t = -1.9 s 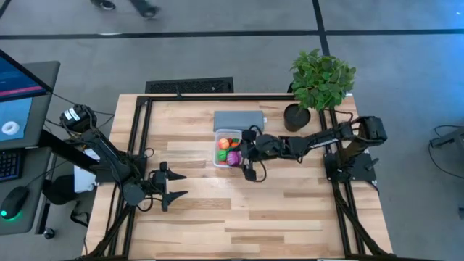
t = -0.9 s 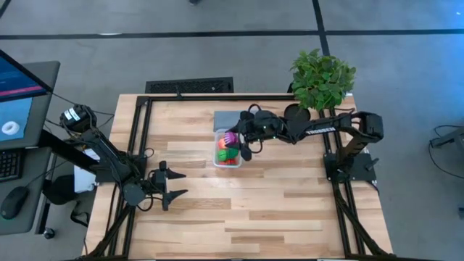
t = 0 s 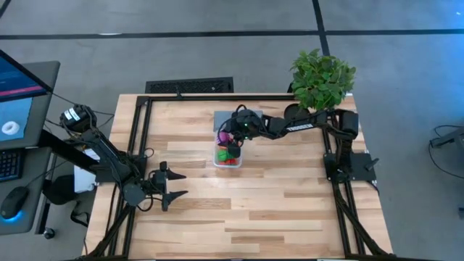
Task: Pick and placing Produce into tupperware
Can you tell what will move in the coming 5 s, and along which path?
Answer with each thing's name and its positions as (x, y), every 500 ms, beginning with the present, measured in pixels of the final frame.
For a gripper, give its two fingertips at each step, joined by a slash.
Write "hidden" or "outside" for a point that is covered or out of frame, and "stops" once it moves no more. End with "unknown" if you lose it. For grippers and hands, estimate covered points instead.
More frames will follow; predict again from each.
robot's left gripper: (187, 178)/(188, 191) (187, 177)/(188, 191) (187, 177)/(188, 191) (187, 178)/(188, 191) (185, 171)/(188, 183) (184, 169)/(188, 182) (191, 169)/(193, 184) (194, 153)/(195, 169) (193, 143)/(195, 158) (188, 142)/(190, 157) (186, 141)/(188, 156)
robot's right gripper: (219, 144)/(220, 133) (220, 147)/(222, 136) (220, 148)/(221, 136) (220, 150)/(221, 134) (231, 152)/(230, 135) (253, 160)/(249, 141) (266, 171)/(257, 150) (282, 163)/(275, 141) (294, 156)/(290, 135) (300, 155)/(295, 135) (295, 158)/(291, 139)

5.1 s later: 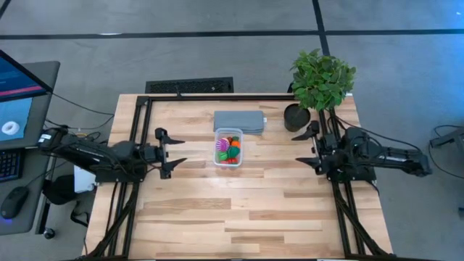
robot's left gripper: (185, 142)/(187, 157) (176, 141)/(179, 157) (167, 138)/(172, 154) (168, 139)/(171, 155) (168, 136)/(172, 152) (168, 136)/(172, 152) (176, 139)/(180, 154) (176, 136)/(181, 149) (175, 135)/(180, 149) (176, 131)/(180, 145) (180, 139)/(182, 153)

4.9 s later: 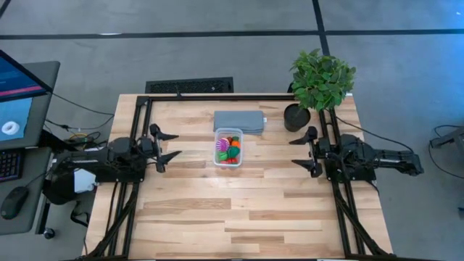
robot's left gripper: (179, 136)/(182, 150) (181, 143)/(182, 157) stops

